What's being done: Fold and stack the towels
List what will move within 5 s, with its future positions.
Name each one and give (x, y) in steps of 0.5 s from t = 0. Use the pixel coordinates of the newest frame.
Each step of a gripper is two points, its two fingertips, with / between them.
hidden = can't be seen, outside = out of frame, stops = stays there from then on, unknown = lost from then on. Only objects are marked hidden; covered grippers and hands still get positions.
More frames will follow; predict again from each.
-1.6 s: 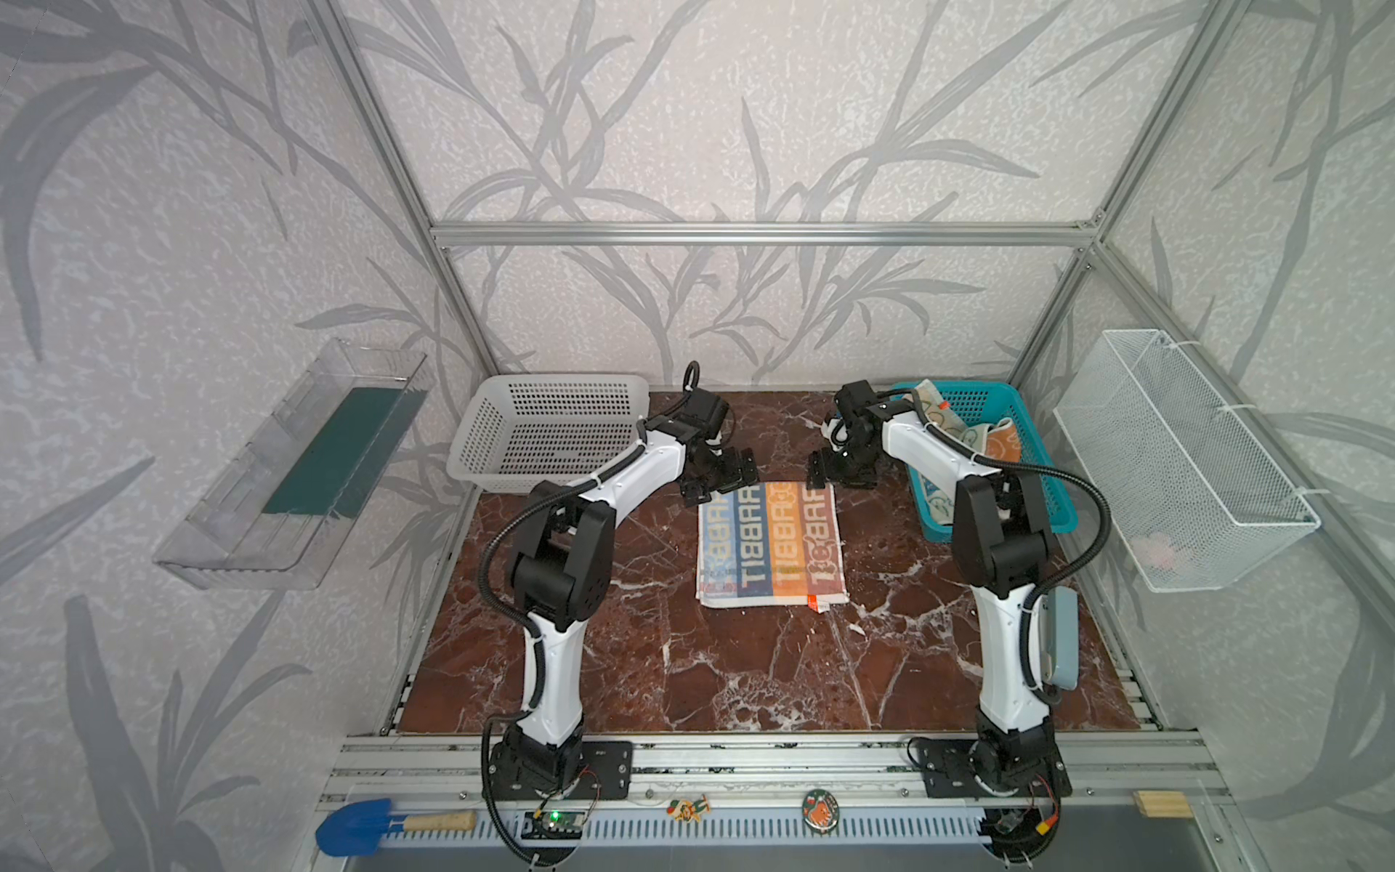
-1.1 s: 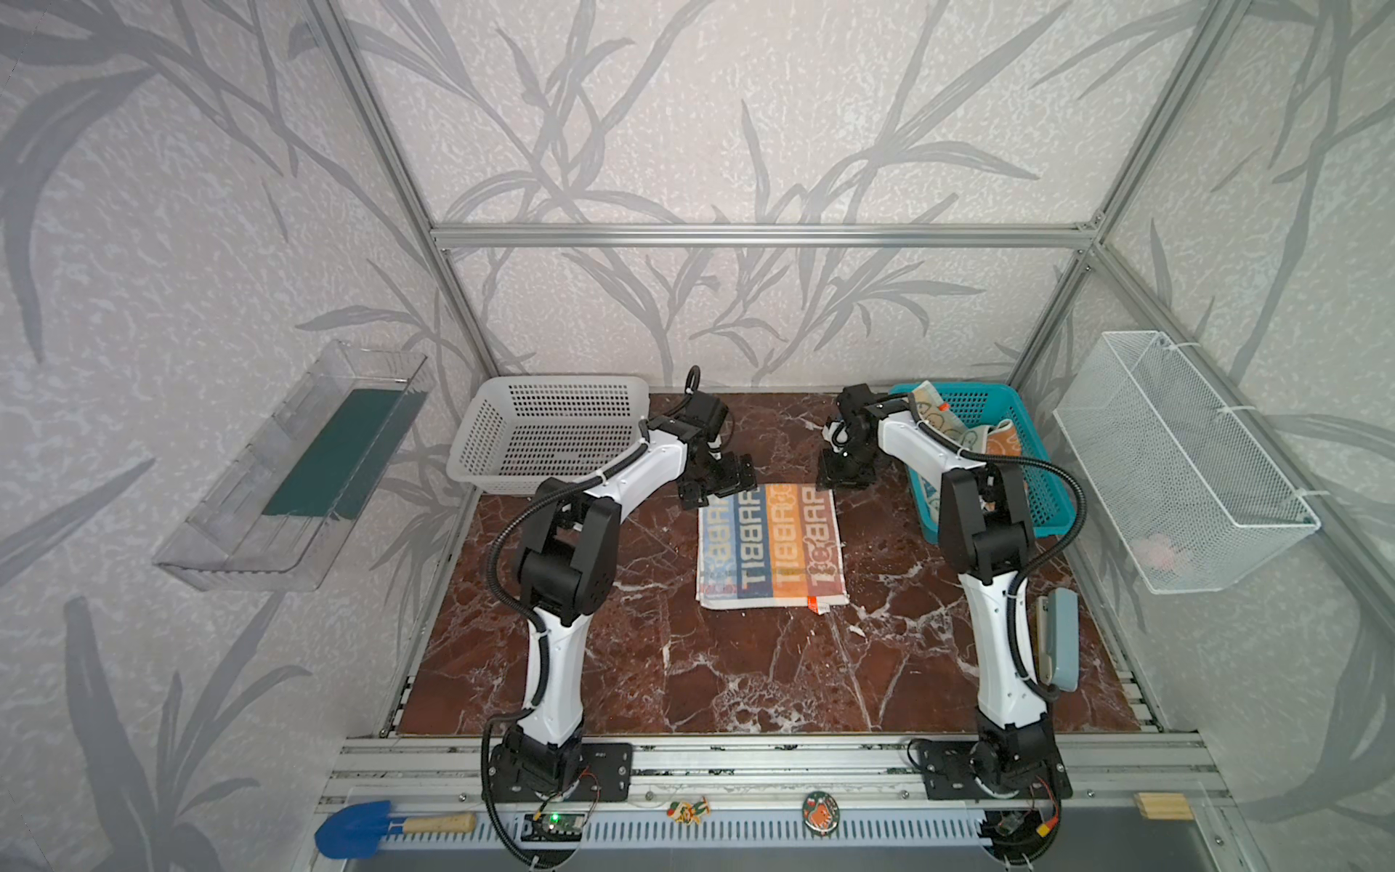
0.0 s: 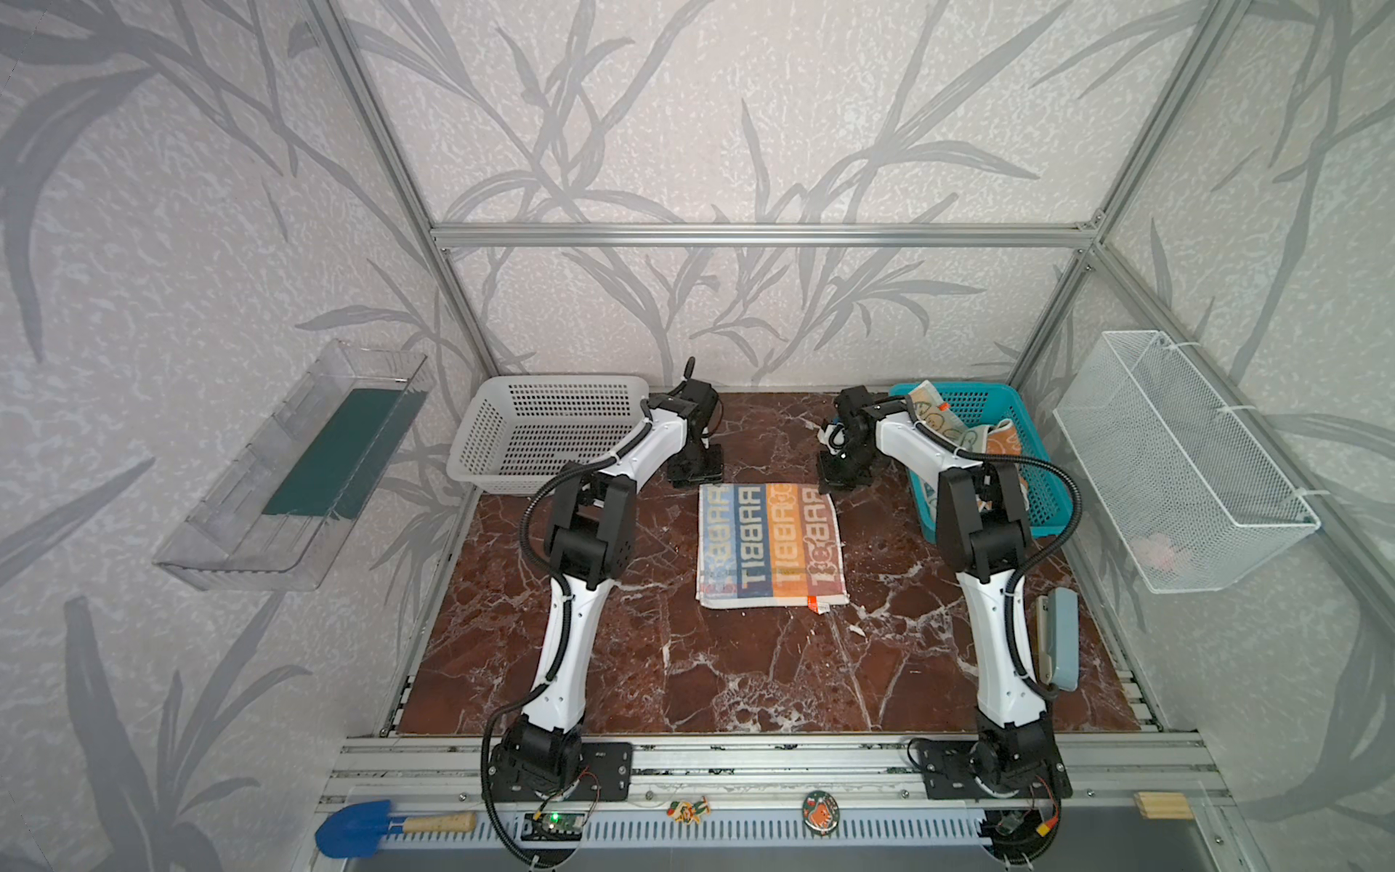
robot's left gripper: (703, 483)/(726, 480) (705, 487)/(718, 486) (710, 483)/(710, 483) (704, 479)/(704, 479) (700, 495)/(700, 495) (704, 552)/(704, 552) (706, 508)/(706, 508) (700, 512)/(700, 512) (699, 532)/(699, 532) (692, 534)/(703, 531) (679, 518)/(725, 505)
robot's right gripper: (820, 492)/(822, 492) (819, 492)/(821, 492) (818, 492)/(820, 492) (821, 480)/(823, 481) (831, 505)/(832, 506) (836, 575)/(838, 575) (824, 534)/(825, 534) (828, 534)/(831, 534) (828, 558)/(830, 559) (825, 567)/(835, 568) (808, 549)/(841, 551)

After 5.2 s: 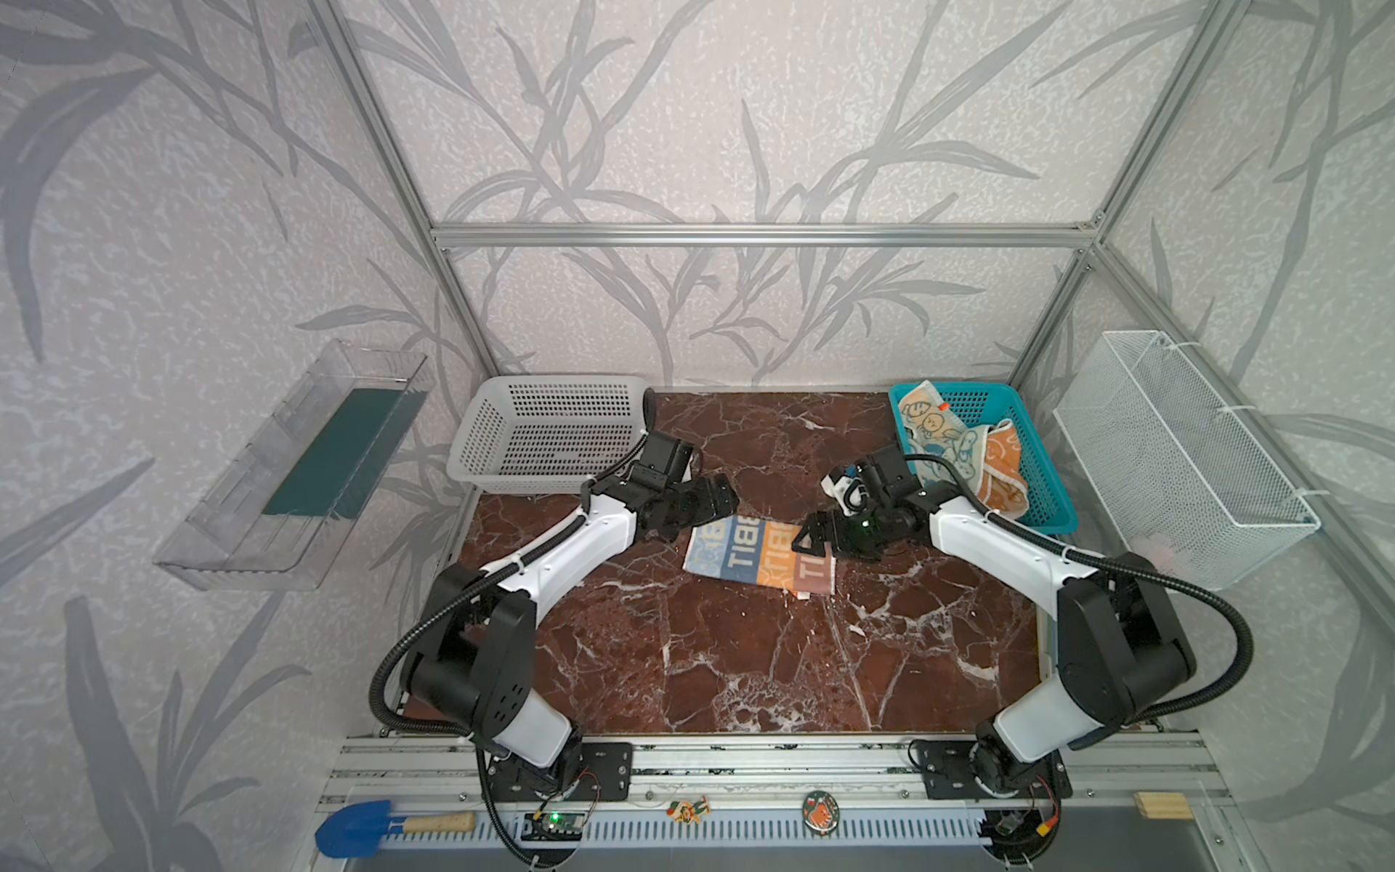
striped lettered towel: (761, 554) (763, 554) (769, 552) (769, 552) (768, 551) (764, 548) (756, 546) (716, 504) (665, 450) (634, 425) (620, 431)
robot's left gripper: (699, 516)/(743, 501) (710, 567)/(752, 550) (707, 533)/(754, 521) (693, 553)/(740, 545) (698, 553)/(737, 547) (715, 545)/(728, 543) (714, 543)/(716, 543) (683, 452)/(684, 452) (635, 404)/(636, 405) (597, 393)/(598, 393) (576, 417)/(577, 417)
robot's right gripper: (792, 549)/(830, 555) (782, 576)/(822, 584) (795, 551)/(838, 554) (800, 557)/(845, 559) (793, 563)/(837, 566) (778, 562)/(822, 565) (778, 562)/(821, 565) (763, 522)/(807, 523) (720, 471)/(762, 470) (702, 468)/(744, 466) (690, 462)/(731, 459)

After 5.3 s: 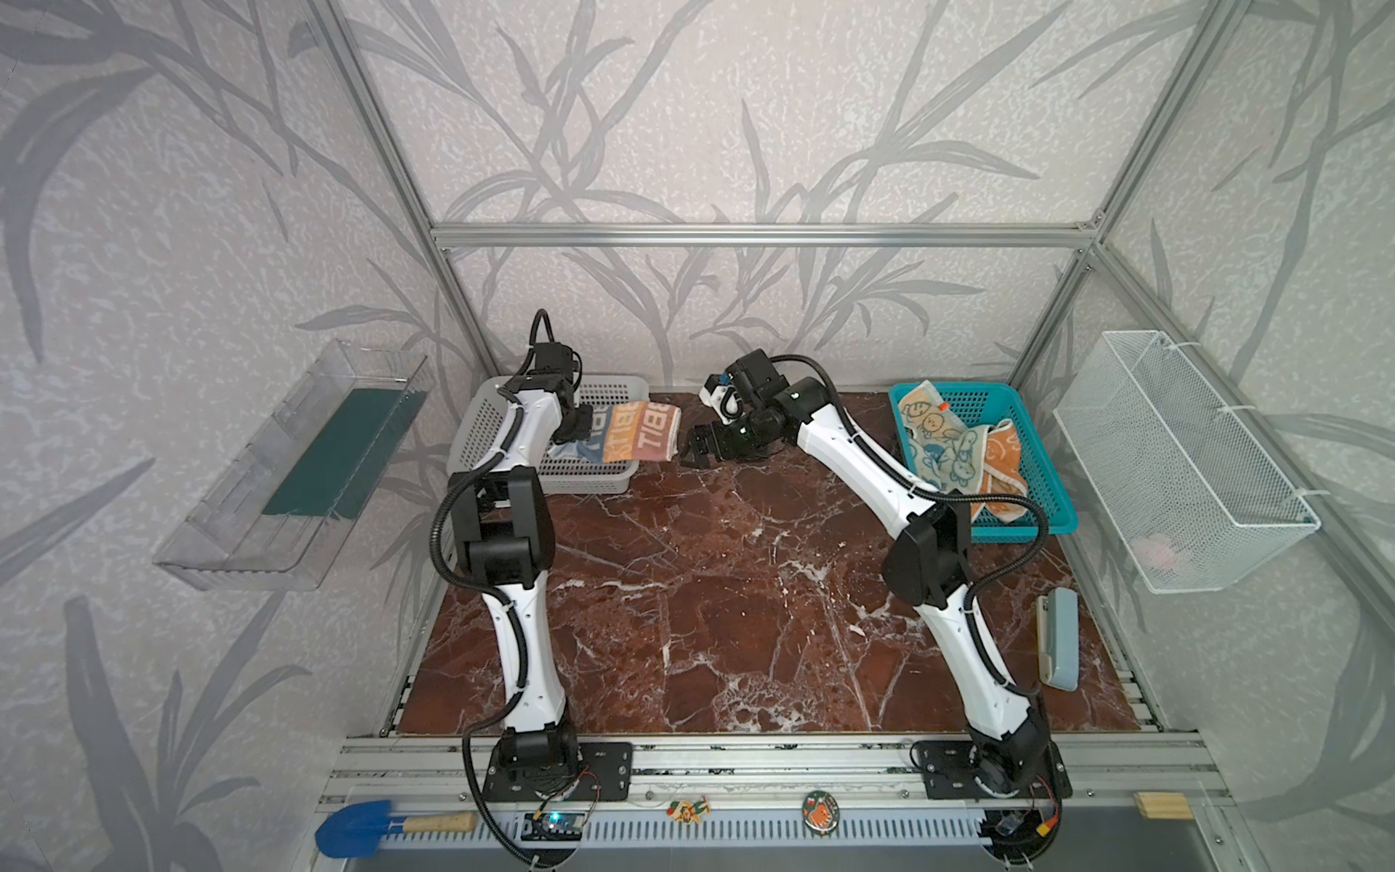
striped lettered towel: (613, 434) (582, 449) (575, 449) (566, 451) stops
robot's left gripper: (571, 426)/(573, 426) (562, 442)/(564, 442) (549, 435)/(551, 435) (530, 432)/(532, 432) (500, 430)/(548, 439) (530, 393)/(580, 404) (706, 362)/(754, 395) (818, 411)/(855, 455) (834, 422)/(870, 467) (830, 431)/(865, 476) (819, 426)/(859, 467)
robot's right gripper: (681, 461)/(723, 457) (682, 464)/(725, 459) (684, 466)/(726, 459) (685, 469)/(728, 463) (687, 464)/(730, 458) (733, 451)/(782, 438) (909, 452)/(966, 463) (929, 455)/(986, 469) (929, 483)/(977, 495) (937, 497)/(949, 501) (954, 448)/(956, 449)

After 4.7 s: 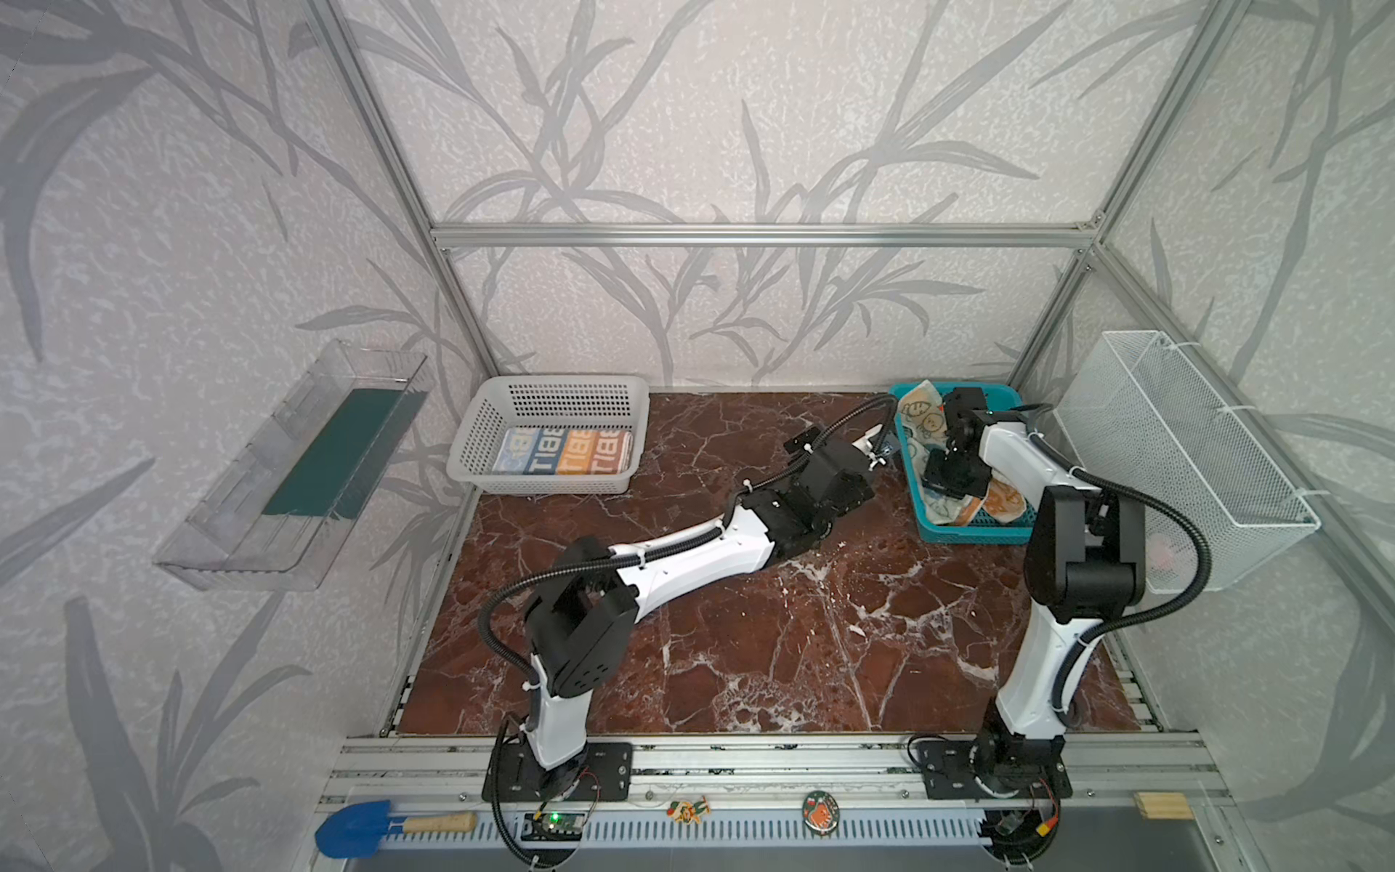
blue and cream rabbit towel: (942, 456) (939, 458) (791, 434) (771, 497) (754, 547) (752, 547) (752, 546) (753, 542) stops
robot's left gripper: (828, 430)/(864, 474) (796, 415)/(844, 451) (662, 438)/(727, 448) (614, 494)/(679, 494) (634, 535)/(692, 531) (625, 550)/(677, 533) (638, 561)/(686, 542) stops
robot's right gripper: (944, 492)/(946, 492) (946, 423)/(948, 424) (798, 355)/(800, 354) (775, 488)/(794, 483) (784, 517)/(829, 511) (748, 594)/(776, 583) (762, 615)/(781, 606) (774, 608)/(785, 603) (799, 598)/(818, 590) (790, 613)/(811, 601) (801, 603)/(806, 600)

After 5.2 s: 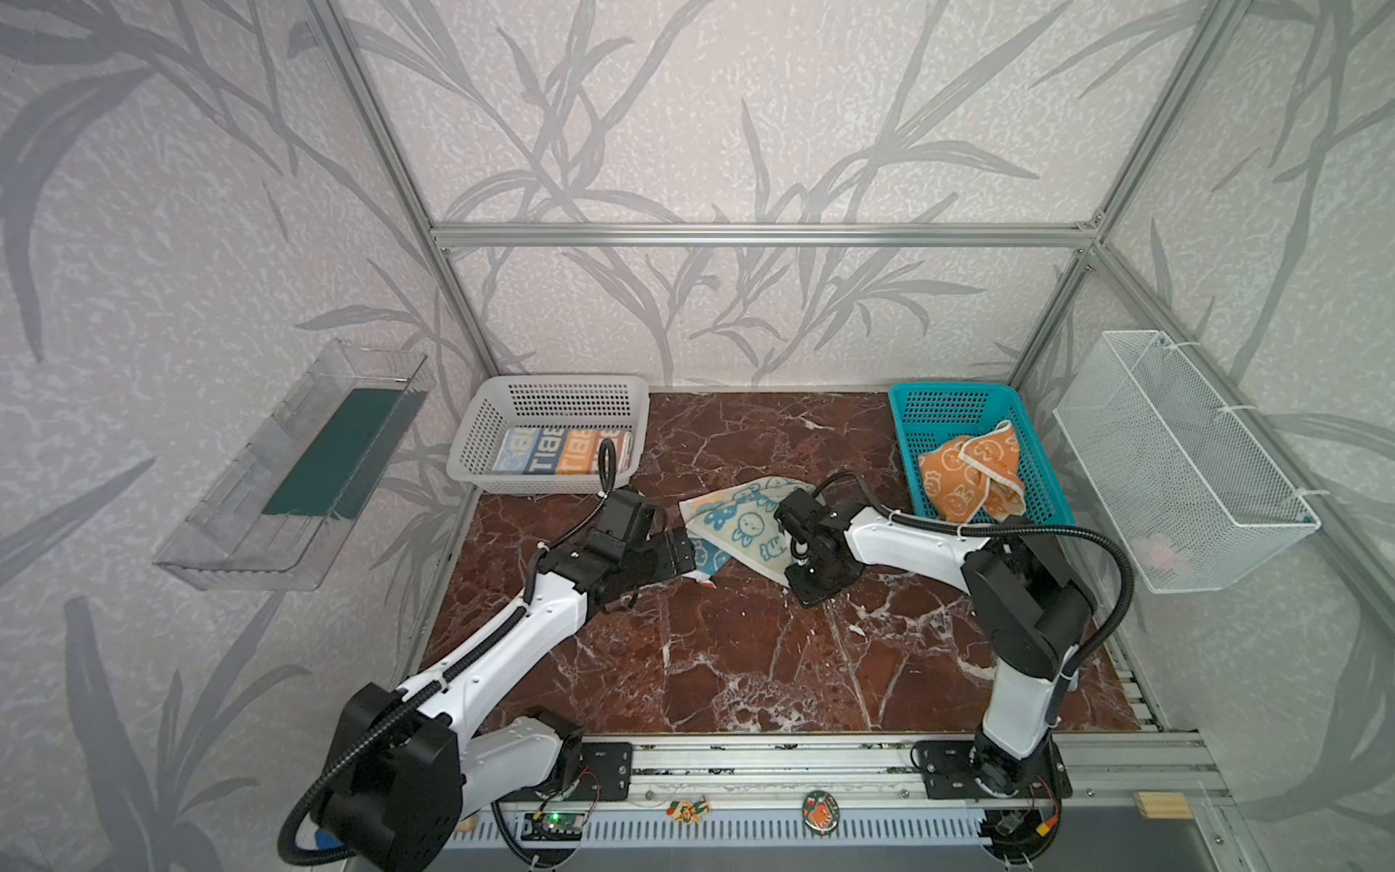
blue and cream rabbit towel: (754, 532) (758, 532) (764, 532) (769, 532) (768, 530) (759, 524) (752, 491) (748, 433) (749, 424) (766, 476) (772, 506)
robot's left gripper: (647, 563)/(695, 548) (646, 555)/(696, 543) (698, 555)/(742, 552) (714, 555)/(744, 555) (726, 560)/(738, 560) (734, 549)/(736, 549) (714, 423)/(715, 423) (666, 312)/(667, 312) (656, 355)/(657, 355) (663, 364)/(665, 364) (705, 399)/(706, 399)
robot's right gripper: (810, 598)/(813, 596) (839, 584)/(841, 583) (847, 569)/(849, 568) (849, 573)/(851, 572) (850, 577)/(852, 577) (850, 574)/(852, 574) (835, 449)/(837, 449) (845, 352)/(847, 351) (866, 386)/(867, 386) (889, 336)/(891, 335) (843, 401)/(845, 401)

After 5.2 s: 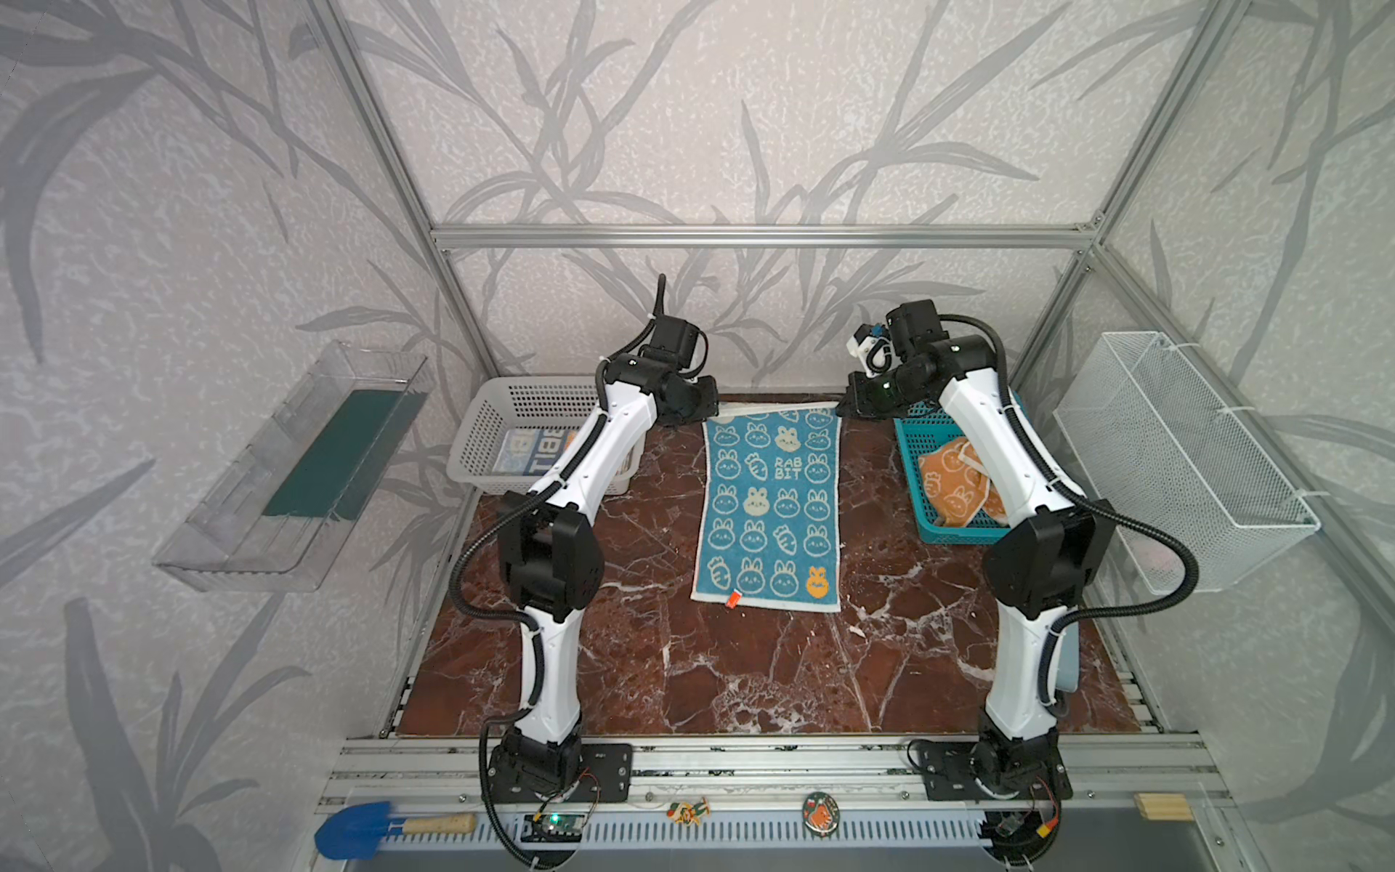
blue and cream rabbit towel: (769, 506) (767, 530) (765, 537) (767, 541) (767, 543) (769, 547) (769, 547) (769, 552) (768, 521) stops
robot's left gripper: (710, 406)/(711, 405) (706, 481)/(706, 481) (701, 545)/(702, 545) (704, 552)/(705, 552) (702, 560)/(703, 560) (709, 589)/(709, 589) (712, 564)/(712, 564) (714, 600)/(715, 600) (716, 531)/(716, 530) (708, 518)/(708, 518) (704, 561)/(705, 560)
robot's right gripper: (837, 411)/(838, 411) (835, 510)/(836, 510) (839, 563)/(840, 563) (835, 566)/(836, 566) (840, 574)/(842, 574) (841, 596)/(843, 596) (846, 567)/(848, 567) (845, 607)/(847, 607) (821, 544)/(823, 544) (834, 532)/(835, 532) (834, 577)/(835, 578)

